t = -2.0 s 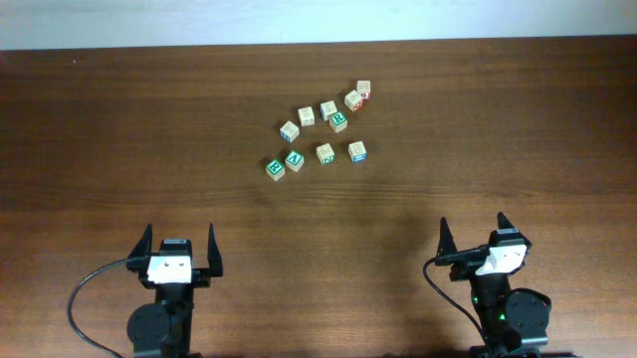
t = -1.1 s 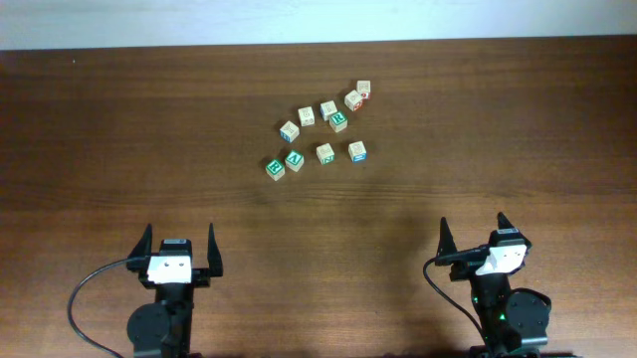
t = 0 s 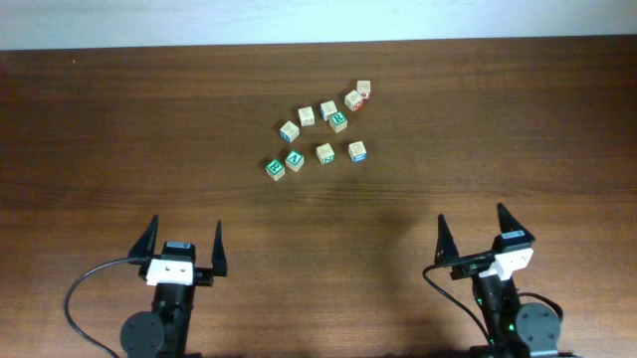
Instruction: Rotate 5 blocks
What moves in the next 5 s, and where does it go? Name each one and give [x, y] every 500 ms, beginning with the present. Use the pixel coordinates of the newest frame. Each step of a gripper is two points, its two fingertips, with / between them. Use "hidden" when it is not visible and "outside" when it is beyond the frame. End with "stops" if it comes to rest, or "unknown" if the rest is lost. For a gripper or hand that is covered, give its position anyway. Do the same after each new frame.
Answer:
wooden block with blue side: [357, 151] [357, 151] [357, 151] [357, 151] [357, 151] [357, 151] [357, 151] [363, 163] [373, 185] [378, 199] [378, 199]
robot's left gripper: [159, 215]/[217, 221] [157, 180]/[214, 190] [173, 136]/[222, 144] [177, 100]/[222, 102] [182, 100]/[225, 101] [182, 98]/[225, 100] [182, 99]/[225, 100] [182, 97]/[225, 99] [180, 96]/[224, 98] stops
robot's right gripper: [443, 215]/[497, 204] [442, 209]/[499, 187] [410, 152]/[454, 132] [381, 111]/[418, 107] [348, 121]/[386, 113] [346, 143]/[370, 139] [347, 147]/[367, 144] [357, 162]/[366, 161] [371, 191]/[380, 190] [369, 197]/[386, 195] [334, 123]/[355, 118]

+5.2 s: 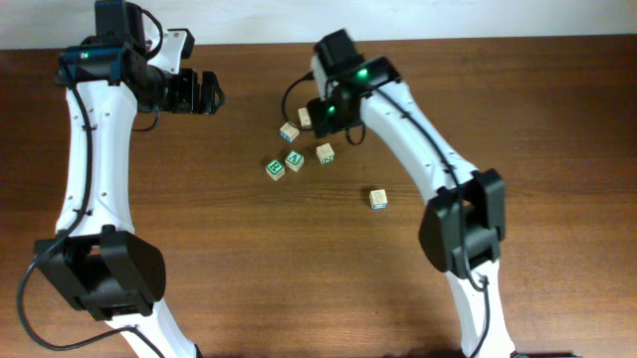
wooden block with green side: [325, 153] [325, 153] [337, 151] [340, 162] [350, 185] [356, 199] [359, 205] stops
green V block: [295, 160] [295, 160] [295, 160] [295, 160] [295, 160] [295, 160] [295, 160] [295, 160] [301, 162] [308, 163] [323, 177]
robot's right gripper: [312, 129]/[333, 122] [307, 155]/[327, 148] [322, 150]/[341, 144] [328, 151]/[338, 148] [346, 188]/[357, 186] [352, 202]/[364, 201] [344, 191]/[361, 189] [297, 133]/[322, 128] [288, 154]/[317, 159] [299, 166]/[316, 166] [314, 170]/[321, 169]

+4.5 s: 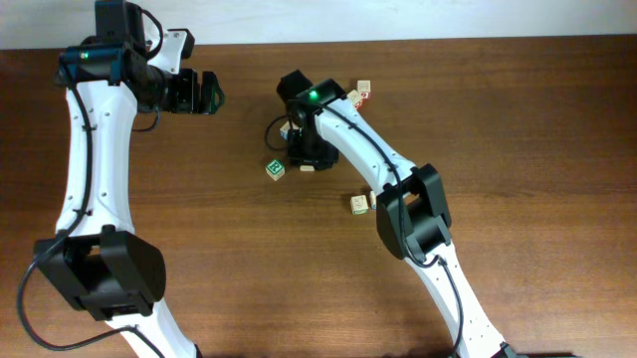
green V block: [308, 163] [323, 177] [333, 196] [336, 204] stops
green R block: [275, 170] [275, 170] [275, 170] [275, 170] [274, 170] [274, 170] [271, 181] [269, 181] [269, 181] [272, 181] [298, 191]
robot's right gripper: [299, 166]/[316, 166] [314, 170]/[321, 169] [329, 201]/[337, 199] [326, 210]/[347, 205] [282, 142]/[309, 140] [270, 166]/[291, 156] [267, 178]/[287, 169] [296, 196]/[320, 189] [260, 170]/[286, 163] [262, 180]/[286, 178] [296, 192]/[310, 191]

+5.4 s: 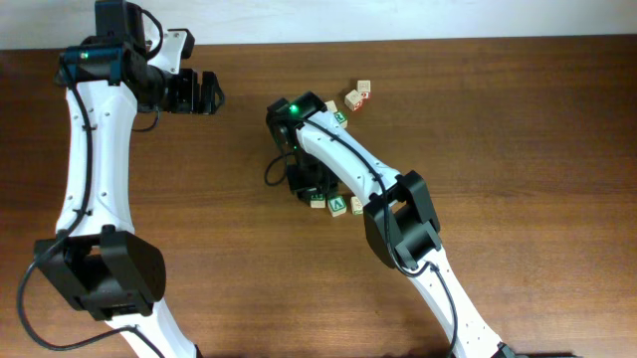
robot's right gripper: [311, 204]/[325, 200] [305, 213]/[325, 207] [306, 146]/[330, 143] [314, 111]/[338, 104] [313, 104]/[337, 97] [323, 107]/[336, 104] [321, 104]/[334, 101] [315, 86]/[336, 81] [316, 106]/[336, 100] [322, 108]/[334, 105] [320, 99]/[331, 96]

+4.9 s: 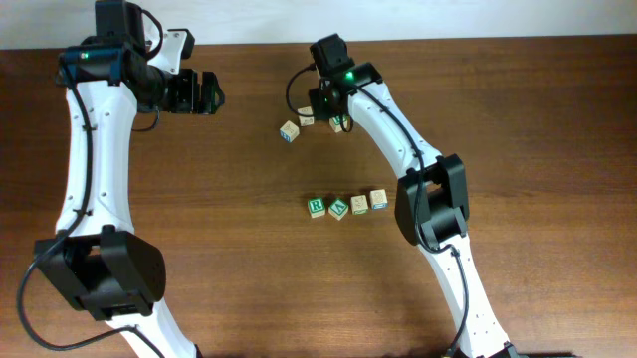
pale block with blue marking: hidden [314, 119] [299, 175] [290, 210] [290, 215] [290, 215] [290, 215] hidden hidden hidden hidden
robot's left gripper: [177, 93]/[221, 95] [177, 93]/[221, 95] [177, 93]/[221, 95] [177, 93]/[221, 95] [177, 93]/[221, 95] [177, 93]/[221, 95] [178, 91]/[219, 93] [149, 54]/[188, 54] [135, 59]/[189, 56] stops
robot's right gripper: [322, 104]/[333, 101] [308, 121]/[320, 121] [281, 192]/[292, 190] [279, 202]/[291, 200] [277, 202]/[293, 200] [317, 133]/[336, 129] [338, 159]/[349, 156] [274, 227]/[291, 218] [279, 233]/[282, 231] [287, 227]/[287, 227] [295, 214]/[295, 214]

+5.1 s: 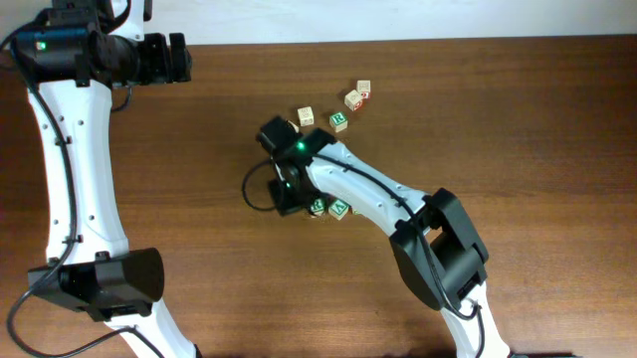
robot's right gripper: [289, 205]/[289, 205] [294, 184]/[294, 184] [299, 191]/[300, 191] [301, 195]/[301, 195] [318, 185]/[319, 185] [327, 200]/[327, 200] [327, 210]/[327, 210] [325, 212]/[325, 212] [357, 197]/[357, 197] [354, 219]/[354, 218] [339, 217]/[339, 217]

